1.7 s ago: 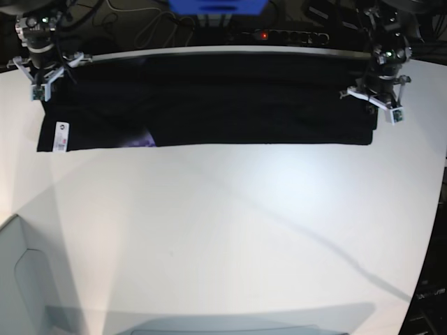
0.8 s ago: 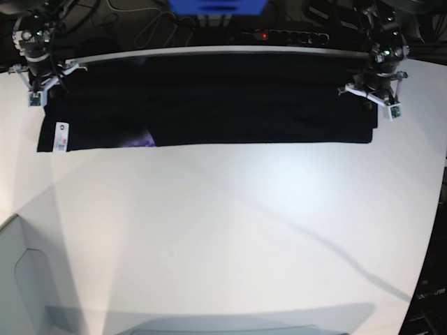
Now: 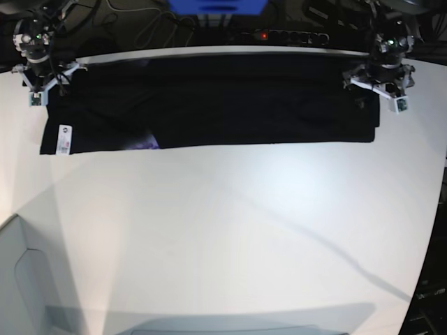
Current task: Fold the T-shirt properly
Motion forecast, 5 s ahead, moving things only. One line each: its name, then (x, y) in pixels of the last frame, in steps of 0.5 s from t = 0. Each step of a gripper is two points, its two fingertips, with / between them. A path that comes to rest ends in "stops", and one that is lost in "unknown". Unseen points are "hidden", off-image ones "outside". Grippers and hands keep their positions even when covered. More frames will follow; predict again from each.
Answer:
black T-shirt: (209, 102) (211, 104) (214, 106) (199, 108) (175, 112) (171, 112) stops
robot's left gripper: (387, 100)/(358, 106) (382, 93)/(358, 100) (369, 99)/(367, 100) (325, 112)/(322, 112) (230, 111)/(226, 109) (195, 109)/(192, 108) (200, 120)/(186, 111) (230, 146)/(204, 130) (323, 153)/(296, 150) (338, 139)/(312, 138) (337, 137)/(311, 136)
robot's right gripper: (66, 93)/(49, 93) (66, 93)/(49, 93) (67, 100)/(50, 100) (71, 104)/(54, 105) (71, 104)/(54, 104) (75, 106)/(58, 107) (75, 106)/(58, 107) (75, 110)/(57, 111) (69, 131)/(50, 132) (71, 127)/(53, 127) (71, 124)/(52, 123)

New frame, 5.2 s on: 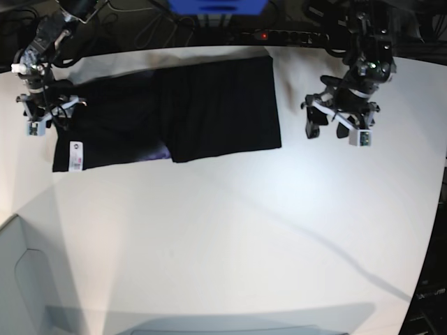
black T-shirt: (171, 114) (179, 115) (186, 115) (193, 116) (208, 116) (221, 117) stops
robot's left gripper: (337, 137)/(311, 136) (325, 122)/(300, 124) (296, 130)/(272, 130) (296, 134)/(272, 134) (296, 134)/(272, 134) (310, 129)/(285, 130) (378, 124)/(354, 131) (384, 124)/(361, 131) (383, 117)/(360, 125) (393, 112)/(371, 121) (397, 114)/(374, 122)
robot's right gripper: (74, 124)/(55, 123) (65, 124)/(63, 124) (79, 141)/(76, 142) (167, 127)/(163, 129) (244, 123)/(241, 126) (258, 118)/(255, 121) (269, 110)/(257, 125) (244, 106)/(228, 125) (245, 99)/(230, 116) (239, 104)/(238, 105) (253, 98)/(252, 99)

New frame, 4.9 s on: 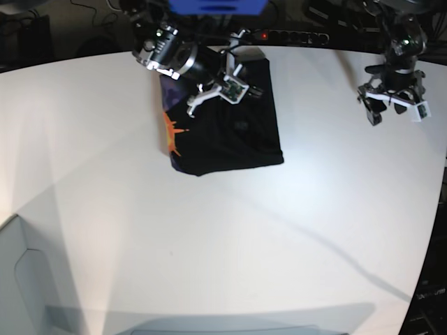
robot's left gripper: (397, 113)/(374, 122) (397, 114)/(374, 122) (397, 114)/(374, 123) (397, 114)/(374, 122) (397, 114)/(374, 123) (397, 114)/(374, 123) (398, 114)/(375, 123) (398, 116)/(374, 125) (392, 119)/(370, 128) (331, 101)/(306, 105) (293, 89)/(264, 89)
robot's right gripper: (257, 91)/(256, 92) (253, 92)/(241, 110) (250, 96)/(239, 114) (251, 103)/(240, 120) (247, 109)/(242, 117) (264, 96)/(264, 97) (290, 69)/(290, 70) (249, 106)/(240, 121) (262, 58)/(257, 73) (241, 89)/(234, 105) (233, 98)/(225, 114)

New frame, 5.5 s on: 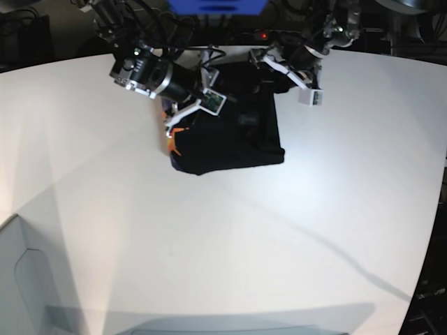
robot's left gripper: (275, 90)/(247, 88) (261, 81)/(260, 81) (264, 71)/(263, 71) (265, 64)/(264, 65) (263, 69)/(262, 69) (264, 69)/(263, 69) (264, 69)/(263, 69) (264, 71)/(263, 71) (266, 72)/(266, 72) (281, 76)/(263, 76) (303, 108)/(280, 111)
robot's right gripper: (232, 99)/(224, 114) (214, 117)/(203, 132) (209, 118)/(199, 131) (210, 123)/(200, 136) (211, 145)/(209, 147) (206, 160)/(205, 161) (186, 182)/(185, 183) (191, 117)/(190, 118) (185, 119)/(184, 120) (183, 124)/(182, 125) (185, 138)/(184, 139)

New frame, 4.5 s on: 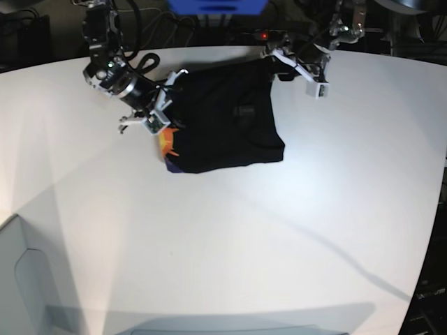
black T-shirt: (218, 117) (217, 118) (215, 118) (210, 121) (185, 135) (176, 139) (171, 139) (167, 140) (174, 142) stops
robot's left gripper: (281, 76)/(263, 76) (303, 108)/(280, 111) (273, 109)/(254, 114) (251, 123)/(247, 123) (218, 164)/(214, 160) (177, 174)/(177, 168) (171, 217)/(170, 189) (305, 220)/(287, 197) (358, 154)/(337, 140) (343, 114)/(338, 110) (370, 20)/(370, 20)
robot's right gripper: (183, 124)/(182, 125) (185, 138)/(184, 139) (181, 134)/(180, 135) (127, 159)/(126, 160) (90, 160)/(89, 160) (70, 139)/(68, 139) (73, 137)/(72, 137) (92, 125)/(91, 125) (129, 112)/(128, 112) (90, 95)/(89, 95) (93, 12)/(92, 12)

